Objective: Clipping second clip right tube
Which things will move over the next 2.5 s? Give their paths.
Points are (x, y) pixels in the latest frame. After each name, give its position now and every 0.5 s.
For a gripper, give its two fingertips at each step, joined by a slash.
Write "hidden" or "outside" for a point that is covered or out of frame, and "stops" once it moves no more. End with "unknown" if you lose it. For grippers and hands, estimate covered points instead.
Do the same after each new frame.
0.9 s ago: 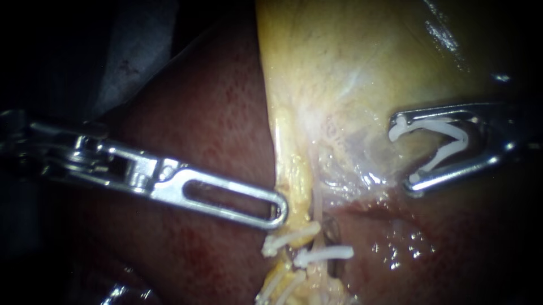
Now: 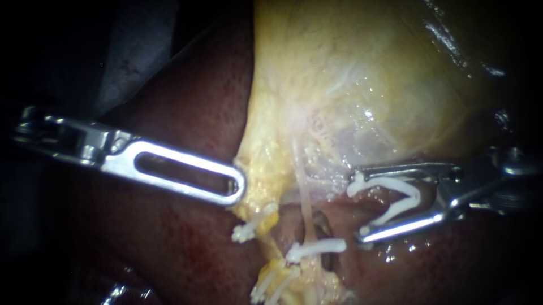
white plastic clip: (387, 202) (361, 225) (342, 231) (325, 227) stops
right gripper: (352, 171)/(360, 242) (329, 200)/(334, 263) (309, 208)/(315, 265) (290, 203)/(297, 255) (286, 207)/(286, 250) (288, 217)/(284, 236)

